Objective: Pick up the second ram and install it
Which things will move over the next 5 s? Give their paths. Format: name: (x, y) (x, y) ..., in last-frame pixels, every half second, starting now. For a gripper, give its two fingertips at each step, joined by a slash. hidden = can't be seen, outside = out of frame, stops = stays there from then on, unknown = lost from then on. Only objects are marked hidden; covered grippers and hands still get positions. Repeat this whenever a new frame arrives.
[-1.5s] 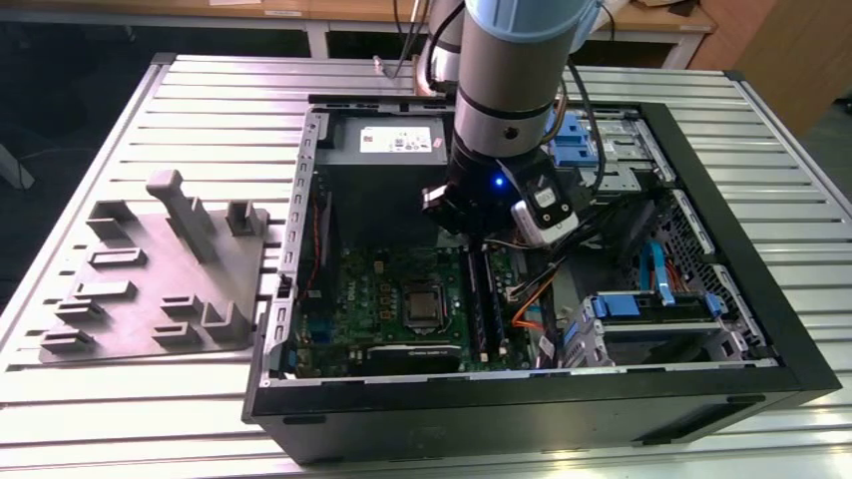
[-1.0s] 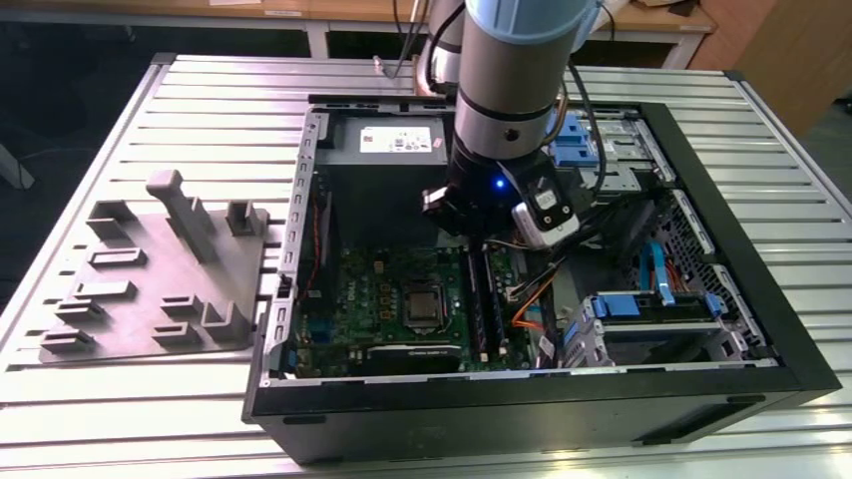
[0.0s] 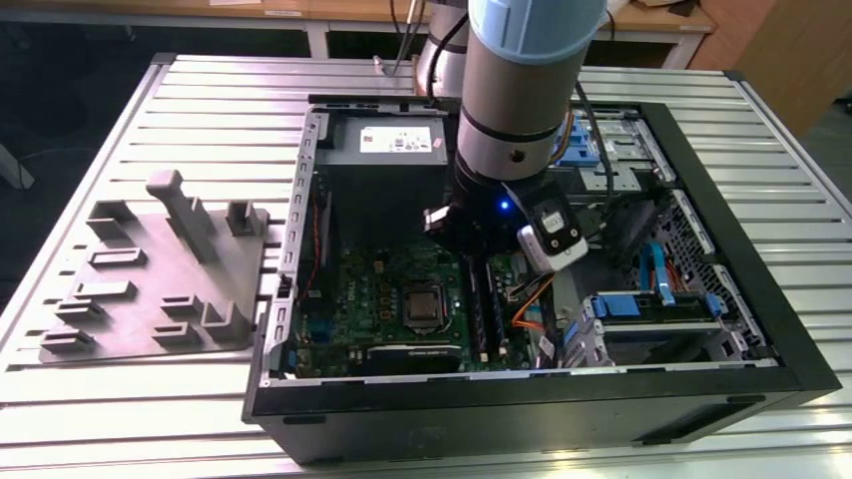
gripper: (477, 266)/(477, 266) (479, 277)/(479, 277) (481, 288)/(481, 288) (483, 300)/(482, 300) (483, 307)/(483, 307) (484, 307)/(483, 307) (484, 308)/(483, 308) (483, 313)/(483, 313) stops

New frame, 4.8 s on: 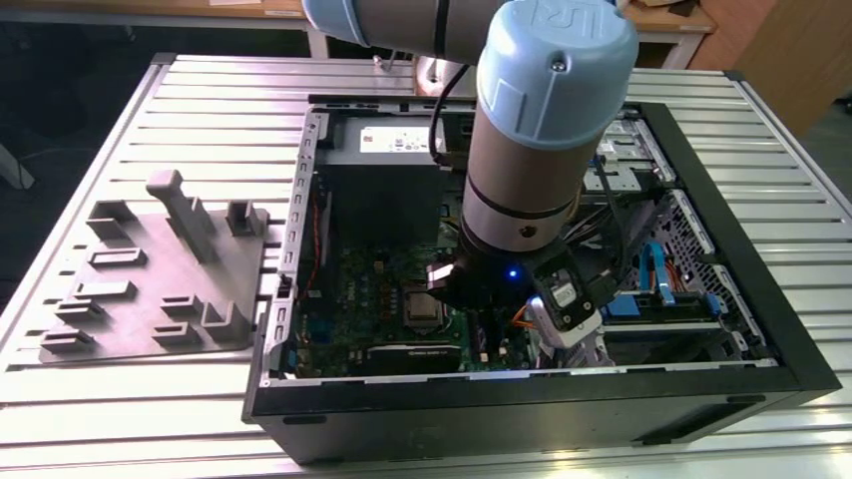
gripper: (482, 318)/(482, 318) (482, 319)/(481, 319) (481, 319)/(481, 319) (481, 319)/(481, 319) (483, 314)/(483, 314) (485, 310)/(484, 310) (484, 308)/(484, 308) (483, 298)/(482, 298) (482, 291)/(482, 291) stops

